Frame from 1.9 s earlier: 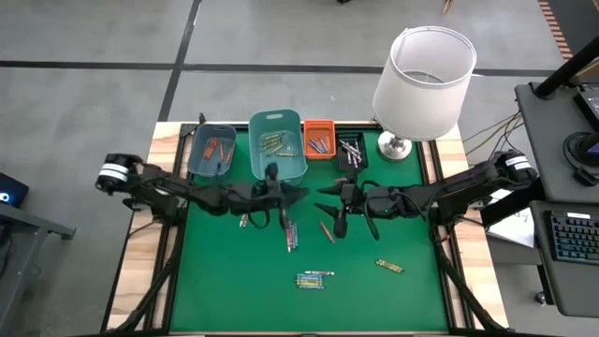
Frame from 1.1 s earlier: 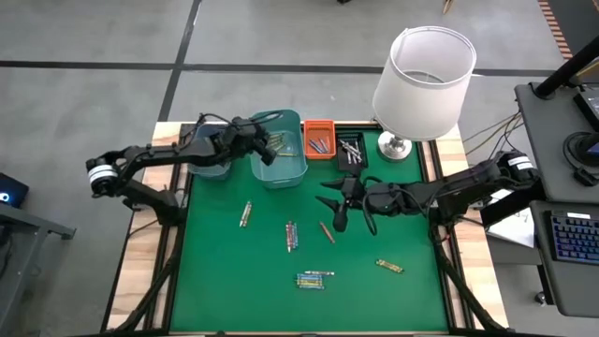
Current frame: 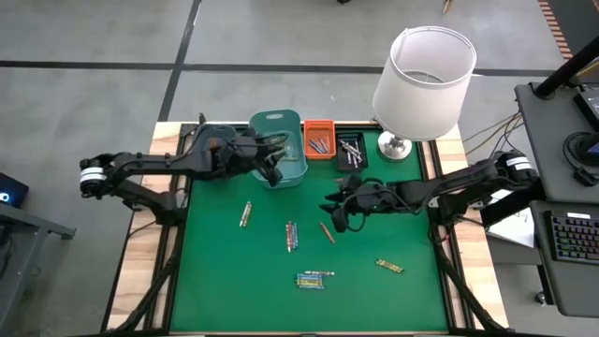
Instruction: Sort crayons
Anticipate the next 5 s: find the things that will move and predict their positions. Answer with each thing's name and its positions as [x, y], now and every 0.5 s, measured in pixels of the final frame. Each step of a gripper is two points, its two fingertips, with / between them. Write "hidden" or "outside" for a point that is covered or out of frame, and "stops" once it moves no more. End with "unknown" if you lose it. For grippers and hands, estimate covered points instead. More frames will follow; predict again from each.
orange crayon: [327, 232] [327, 232] hidden hidden hidden hidden hidden [300, 218] [294, 213] stops
robot's left gripper: [283, 149]/[285, 153] [280, 166]/[282, 170] [269, 169]/[271, 173] [268, 170]/[270, 175] [269, 171]/[271, 176] [272, 172]/[274, 177] [279, 180]/[280, 187] [272, 193]/[272, 205] [286, 200]/[285, 213] [293, 206]/[292, 215] [292, 208]/[292, 209]
robot's right gripper: [320, 206]/[325, 198] [330, 220]/[337, 213] [333, 229]/[339, 221] [327, 236]/[333, 227] [328, 237]/[334, 229] [330, 235]/[333, 230] [332, 231]/[332, 231] [306, 224]/[306, 224] [294, 214]/[294, 214] stops

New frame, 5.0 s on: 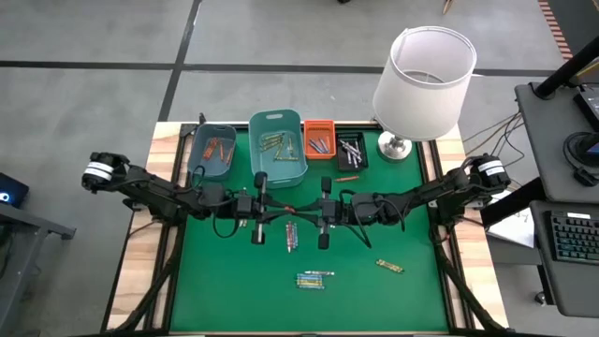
orange crayon: [292, 210] [263, 173] hidden hidden hidden hidden hidden [221, 144] stops
robot's left gripper: [292, 208]/[292, 209] [279, 177]/[279, 177] [223, 128]/[223, 128] [221, 139]/[221, 140] [216, 137]/[220, 139] [232, 140]/[236, 143] [245, 156]/[249, 160] [249, 166]/[253, 171] stops
robot's right gripper: [293, 211]/[293, 210] [297, 199]/[301, 188] [299, 199]/[303, 187] [299, 198]/[303, 186] [299, 198]/[303, 187] [312, 200]/[317, 190] [335, 202]/[340, 193] [361, 247]/[365, 237] [394, 261]/[398, 252] [394, 266]/[398, 256] [388, 264]/[392, 255]

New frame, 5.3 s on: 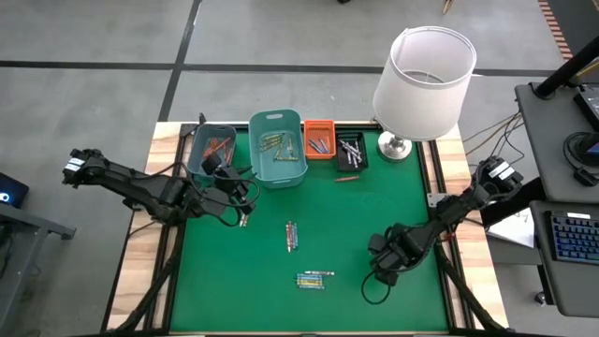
yellow crayon: hidden hidden hidden hidden [319, 225] [310, 219] [308, 213] [307, 211] [306, 209] [285, 179] hidden
robot's left gripper: [252, 168]/[256, 172] [252, 168]/[256, 172] [257, 171]/[261, 176] [292, 198]/[293, 204] [303, 212]/[303, 224] [305, 211]/[304, 223] [306, 208]/[306, 220] [308, 208]/[308, 212] [310, 209]/[310, 209] [288, 177]/[288, 177] [276, 132]/[276, 132]
robot's right gripper: [385, 264]/[389, 254] [383, 258]/[387, 249] [383, 247]/[383, 247] [341, 225]/[341, 225] [316, 225]/[316, 225] [309, 220]/[309, 220] [307, 214]/[307, 213] [306, 213]/[306, 213] [306, 210]/[306, 207] [311, 191]/[315, 180] [314, 190]/[317, 178]

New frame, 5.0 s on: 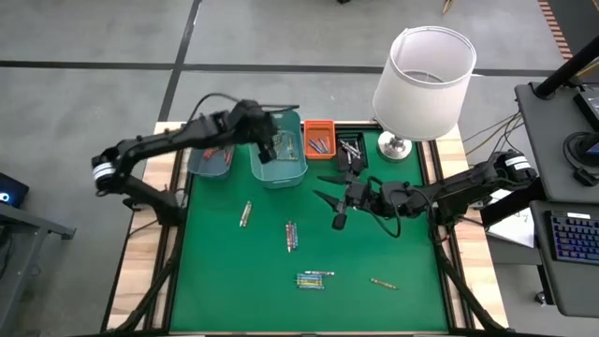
robot's left gripper: [276, 132]/[276, 132] [275, 137]/[275, 137] [273, 144]/[273, 144] [273, 145]/[274, 148] [280, 141]/[281, 144] [289, 159]/[290, 163] [277, 177]/[278, 181] [268, 176]/[269, 180] [267, 175]/[268, 180] stops
robot's right gripper: [314, 190]/[317, 178] [314, 189]/[318, 178] [314, 190]/[317, 179] [314, 190]/[317, 179] [314, 191]/[317, 181] [315, 189]/[319, 179] [325, 193]/[330, 184] [342, 202]/[346, 196] [330, 188]/[332, 187] [335, 185]/[335, 185] [338, 180]/[338, 180]

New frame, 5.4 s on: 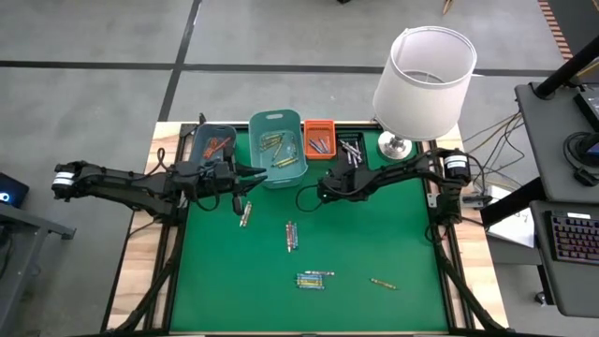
robot's right gripper: [340, 179]/[340, 179] [338, 182]/[339, 182] [344, 191]/[344, 191] [351, 194]/[351, 193] [350, 199]/[351, 193] [351, 196]/[352, 190] [351, 191]/[352, 185] [353, 188]/[355, 183] [350, 184]/[352, 179] [348, 187]/[350, 183] [349, 189]/[349, 189]

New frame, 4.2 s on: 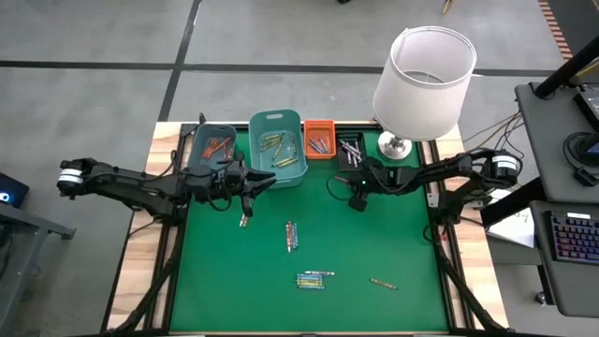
orange crayon: [344, 181] [343, 181] [344, 183] [335, 189] [316, 197] [306, 199] [301, 199] [300, 198] [291, 190] [267, 163] hidden
robot's left gripper: [275, 175]/[276, 179] [275, 175]/[276, 179] [275, 175]/[276, 179] [280, 179]/[281, 184] [292, 189]/[292, 201] [299, 194]/[298, 206] [302, 194]/[301, 206] [304, 196]/[304, 203] [300, 196]/[300, 197] [247, 148]/[247, 148] [210, 134]/[210, 134]
robot's right gripper: [350, 185]/[352, 180] [348, 190]/[350, 185] [349, 188]/[349, 188] [340, 192]/[340, 192] [319, 200]/[319, 199] [306, 203]/[306, 202] [303, 201]/[303, 201] [302, 202]/[302, 201] [301, 202]/[300, 195] [311, 191]/[314, 179] [311, 191]/[314, 179]

